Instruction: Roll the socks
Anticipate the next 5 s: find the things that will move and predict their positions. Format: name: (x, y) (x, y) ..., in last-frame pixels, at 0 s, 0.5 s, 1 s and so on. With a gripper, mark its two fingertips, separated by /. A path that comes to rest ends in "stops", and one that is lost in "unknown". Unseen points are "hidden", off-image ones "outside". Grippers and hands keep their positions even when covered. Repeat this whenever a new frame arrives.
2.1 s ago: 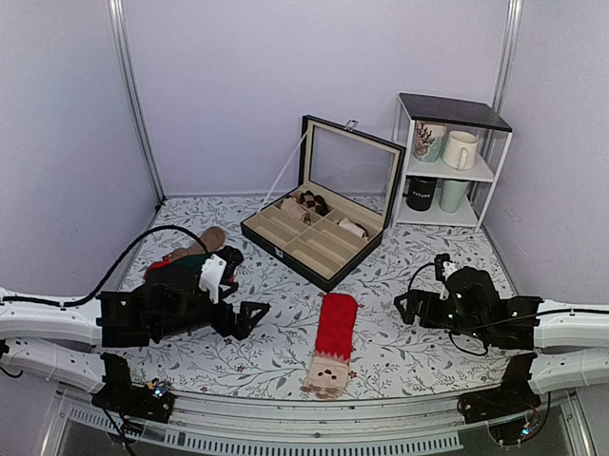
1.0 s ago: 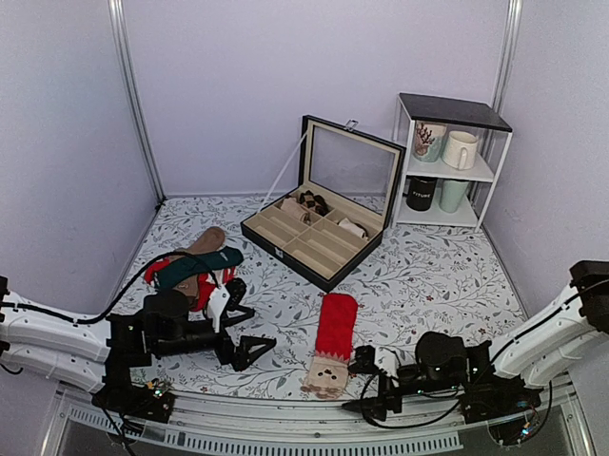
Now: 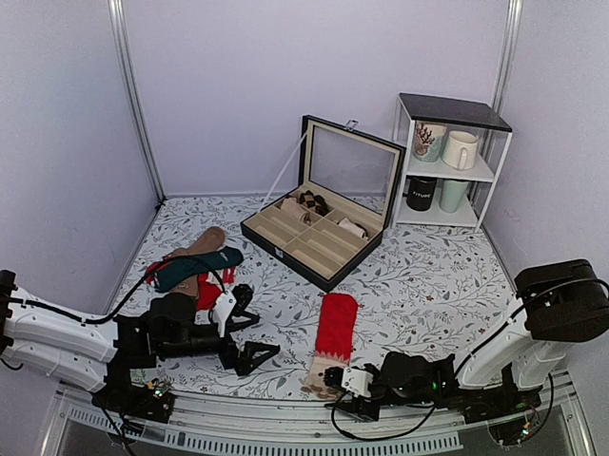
red and beige sock pair: (332, 346) (333, 344) (340, 342) (344, 340) (344, 341) (346, 341) (345, 342) stops
robot's left gripper: (260, 320)/(279, 350) (267, 325)/(282, 355) (282, 350)/(288, 381) (312, 353)/(314, 386) (323, 370)/(322, 395) (325, 378)/(324, 399) (325, 389)/(325, 389) (331, 391)/(331, 391) (331, 390)/(331, 390) (328, 387)/(329, 392) (316, 359)/(319, 380)
robot's right gripper: (326, 404)/(329, 383) (327, 390)/(327, 389) (336, 384)/(336, 383) (333, 384)/(334, 383) (336, 386)/(337, 385) (340, 387)/(341, 386) (344, 386)/(345, 386) (362, 378)/(369, 364) (349, 394)/(354, 373) (346, 382)/(346, 382) (351, 385)/(351, 384)

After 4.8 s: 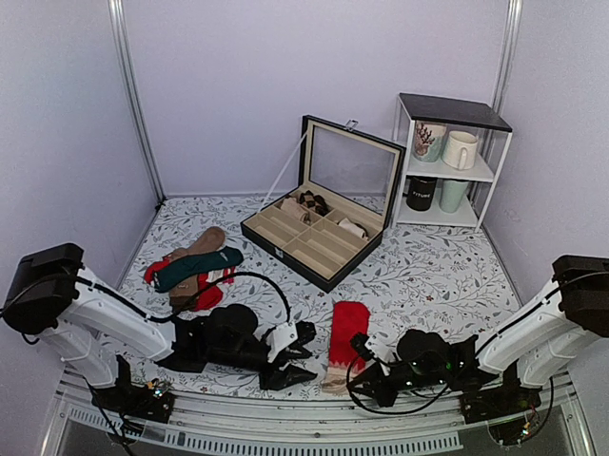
robot's left gripper: (311, 358)/(315, 377) (327, 371)/(328, 392) (331, 380)/(331, 397) (334, 387)/(334, 387) (332, 385)/(332, 385) (328, 385)/(328, 385) (328, 385)/(328, 385) (327, 384)/(328, 386) (301, 354)/(308, 370) (316, 371)/(317, 392) (324, 379)/(323, 401)
robot's right gripper: (349, 386)/(350, 385) (347, 386)/(348, 385) (346, 386)/(346, 385) (346, 387)/(347, 386) (360, 378)/(366, 366) (350, 390)/(354, 373) (342, 397)/(345, 380) (339, 388)/(340, 386) (342, 389)/(342, 389) stops

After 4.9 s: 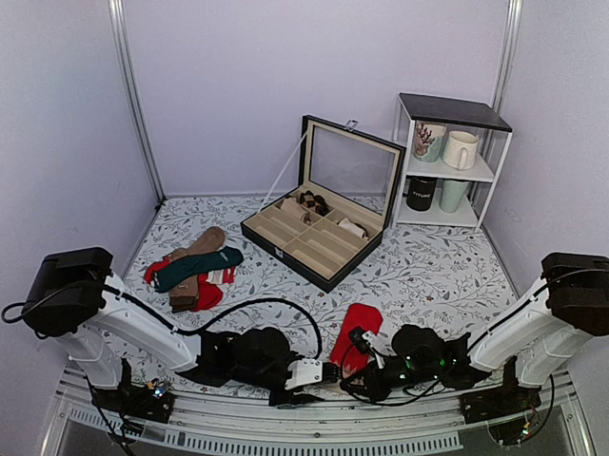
robot's left gripper: (323, 379)/(322, 401) (328, 378)/(328, 395) (330, 387)/(330, 388) (324, 391)/(324, 392) (324, 391)/(324, 392) (325, 392)/(325, 392) (316, 379)/(318, 388) (333, 368)/(334, 389) (337, 375)/(337, 391) (336, 386)/(336, 387) (331, 393)/(332, 393)
robot's right gripper: (344, 386)/(345, 386) (344, 387)/(344, 387) (347, 386)/(355, 379) (357, 384)/(363, 367) (338, 400)/(342, 381) (337, 403)/(341, 387) (342, 392)/(342, 392) (349, 381)/(349, 381) (346, 387)/(346, 387) (348, 387)/(353, 381) (365, 379)/(370, 365)

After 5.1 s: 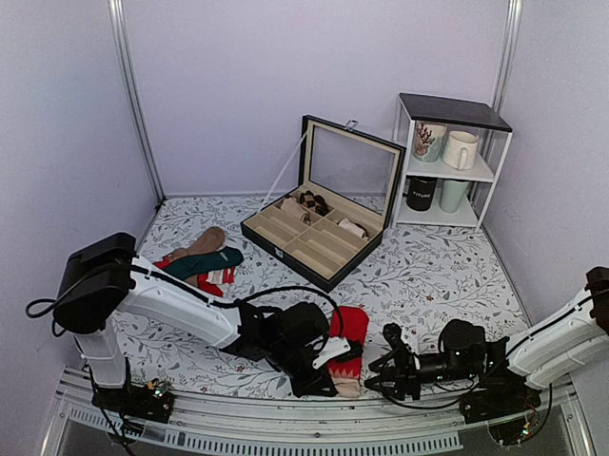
robot's left gripper: (331, 393)/(331, 394) (331, 393)/(331, 394) (327, 389)/(329, 394) (329, 345)/(334, 363) (338, 365)/(338, 384) (335, 377)/(335, 390) (338, 387)/(338, 387) (337, 393)/(338, 393) (335, 394)/(335, 394) (335, 394)/(335, 394) (319, 365)/(322, 378)
robot's right gripper: (365, 384)/(369, 369) (346, 405)/(348, 385) (342, 392)/(343, 391) (363, 378)/(363, 377) (351, 382)/(352, 382) (352, 383)/(352, 383) (353, 385)/(354, 384) (365, 377)/(370, 362) (354, 403)/(357, 382) (351, 393)/(351, 392) (353, 386)/(354, 385)

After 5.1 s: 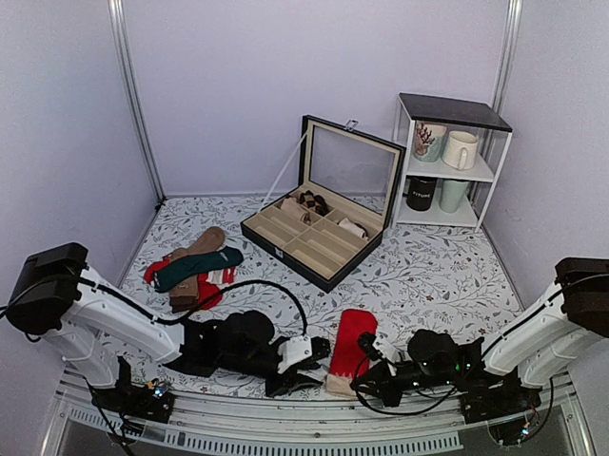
robot's left gripper: (319, 369)/(321, 384) (325, 380)/(325, 400) (325, 372)/(327, 396) (335, 384)/(335, 389) (336, 390)/(336, 391) (330, 388)/(330, 389) (332, 391)/(332, 392) (331, 390)/(331, 391) (328, 362)/(330, 384) (334, 377)/(334, 397) (335, 391)/(334, 394)
robot's right gripper: (353, 384)/(353, 383) (343, 386)/(344, 386) (343, 387)/(344, 386) (346, 388)/(346, 387) (359, 383)/(365, 374) (354, 399)/(358, 381) (341, 398)/(345, 380) (342, 391)/(343, 389) (346, 387)/(347, 386) (341, 396)/(342, 395) (343, 396)/(343, 395)

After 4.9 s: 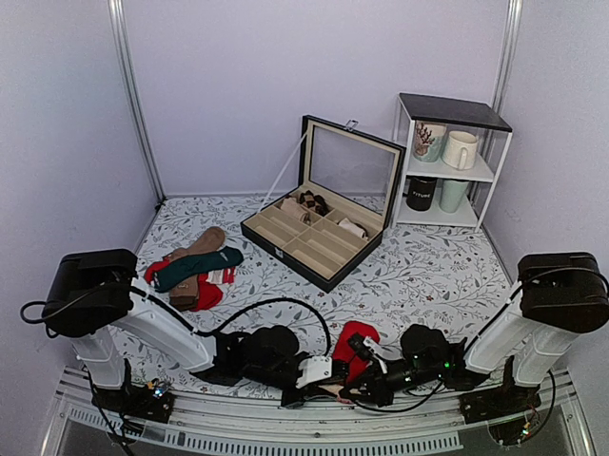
robot's left gripper: (335, 388)/(334, 397) (338, 393)/(338, 394) (336, 391)/(336, 392) (335, 391)/(335, 392) (321, 369)/(324, 379) (332, 367)/(332, 384) (335, 374)/(334, 391) (336, 385)/(336, 387) stops
robot's right gripper: (343, 396)/(343, 395) (354, 393)/(359, 384) (355, 404)/(360, 380) (346, 406)/(350, 388) (351, 394)/(353, 391) (352, 386)/(353, 384) (346, 392)/(347, 390) (346, 392)/(349, 387) (355, 395)/(360, 376) (341, 395)/(348, 376) (348, 383)/(357, 362)

